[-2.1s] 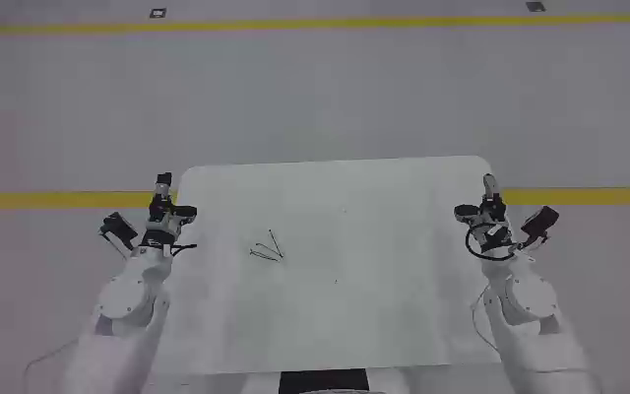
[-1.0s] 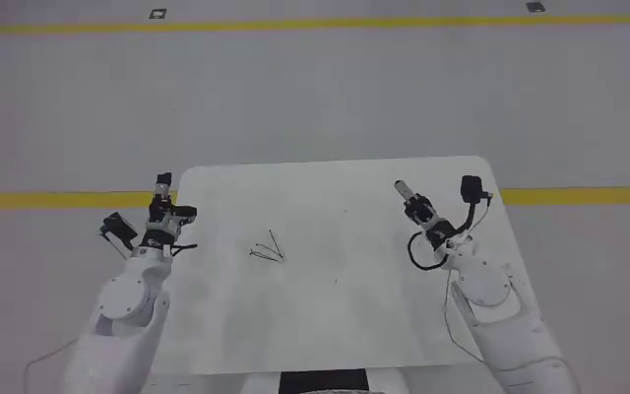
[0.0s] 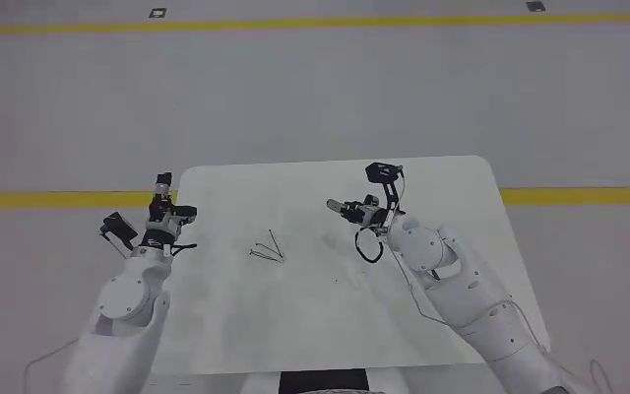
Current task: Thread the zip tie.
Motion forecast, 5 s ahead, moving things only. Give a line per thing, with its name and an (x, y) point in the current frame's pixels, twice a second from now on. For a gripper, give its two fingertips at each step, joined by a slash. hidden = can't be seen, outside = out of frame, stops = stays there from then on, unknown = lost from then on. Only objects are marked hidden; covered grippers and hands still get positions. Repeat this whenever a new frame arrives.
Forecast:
robot's right gripper: (326, 202)/(366, 204) (291, 236)/(335, 215) (287, 239)/(330, 215) (267, 263)/(304, 228) (264, 267)/(301, 230) (249, 279)/(288, 241) (245, 278)/(286, 242) (237, 285)/(279, 249) (235, 281)/(279, 248) (237, 275)/(282, 244) (247, 268)/(275, 249)

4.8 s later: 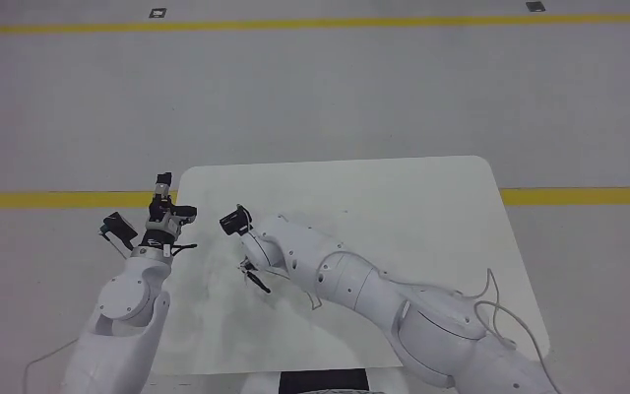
robot's right gripper: (241, 271)/(280, 245) (250, 265)/(276, 247) (248, 258)/(268, 245) (258, 255)/(275, 245) (258, 262)/(277, 250) (262, 265)/(273, 257) (265, 267)/(276, 258) (266, 262)/(275, 254) (271, 262)/(273, 259) (271, 260)/(272, 259) (268, 255)/(269, 255)

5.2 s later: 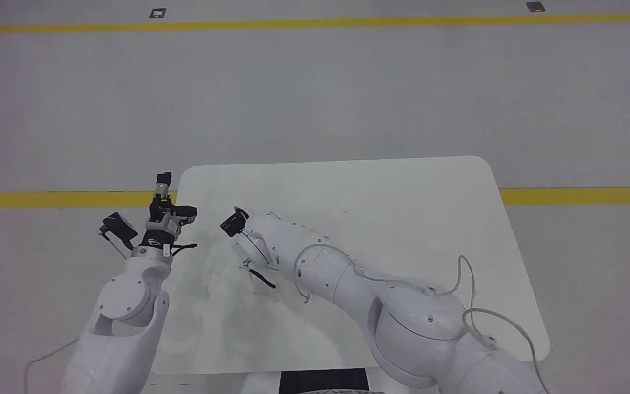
robot's right gripper: (268, 255)/(269, 255) (265, 264)/(272, 257) (268, 265)/(273, 261) (269, 269)/(275, 263) (273, 268)/(273, 267) (270, 262)/(270, 262) (267, 259)/(267, 258) (262, 259)/(263, 258) (258, 255)/(258, 254) (249, 248)/(249, 248) (248, 248)/(248, 248)

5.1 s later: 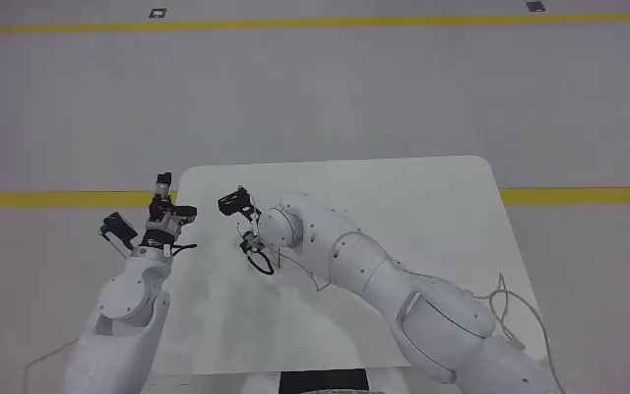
black zip tie: (242, 238) (250, 220) (256, 205) (255, 202) (253, 198) (250, 198) (247, 199) (247, 198) (247, 198) (244, 200) (242, 202)
robot's left gripper: (188, 210)/(165, 175) (188, 210)/(165, 175) (188, 210)/(165, 175) (201, 212)/(183, 180) (210, 217)/(199, 192) (236, 228)/(214, 203) (237, 231)/(223, 205) (240, 221)/(236, 212) (242, 222)/(240, 216) stops
robot's right gripper: (247, 246)/(247, 245) (249, 219)/(250, 219) (254, 213)/(255, 213) (253, 211)/(253, 211) (250, 206)/(250, 206) (245, 203)/(245, 204) (245, 206)/(246, 206) (245, 204)/(246, 204) (245, 204)/(246, 204) (241, 207)/(242, 207) (240, 209)/(241, 209)

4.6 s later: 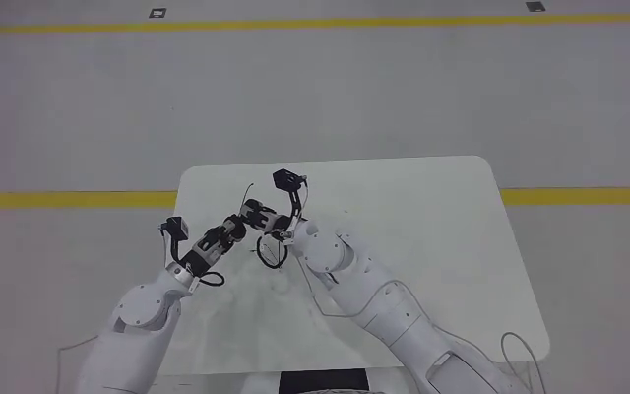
black zip tie: (243, 200) (242, 202) (242, 202) (243, 202) (243, 203) (242, 210) (239, 222) (236, 233) stops
robot's left gripper: (241, 222)/(239, 218) (239, 219)/(238, 217) (239, 218)/(238, 217) (237, 216)/(237, 216) (235, 215)/(235, 215) (232, 216)/(232, 216) (230, 225)/(229, 225) (221, 243)/(221, 243) stops
robot's right gripper: (241, 207)/(241, 207) (240, 209)/(241, 209) (239, 210)/(239, 210) (239, 210)/(239, 210) (230, 206)/(251, 211) (240, 197)/(264, 208) (247, 197)/(268, 214) (262, 197)/(269, 221) (268, 207)/(268, 239) (269, 199)/(259, 245) (250, 218)/(248, 239)

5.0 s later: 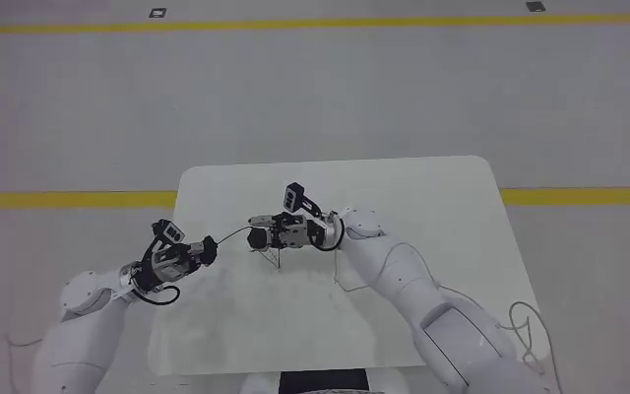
robot's left gripper: (216, 244)/(216, 244) (216, 244)/(216, 244) (216, 244)/(216, 244) (216, 244)/(216, 244) (217, 244)/(216, 244) (230, 257)/(201, 227) (235, 258)/(205, 226) (239, 260)/(210, 230) (240, 258)/(211, 228) (237, 249)/(223, 236) (237, 249)/(229, 242)
robot's right gripper: (250, 218)/(248, 239) (250, 221)/(249, 231) (250, 224)/(250, 230) (250, 227)/(250, 228) (251, 225)/(251, 226) (248, 222)/(248, 222) (245, 222)/(245, 222) (240, 224)/(240, 224) (239, 233)/(239, 234) stops

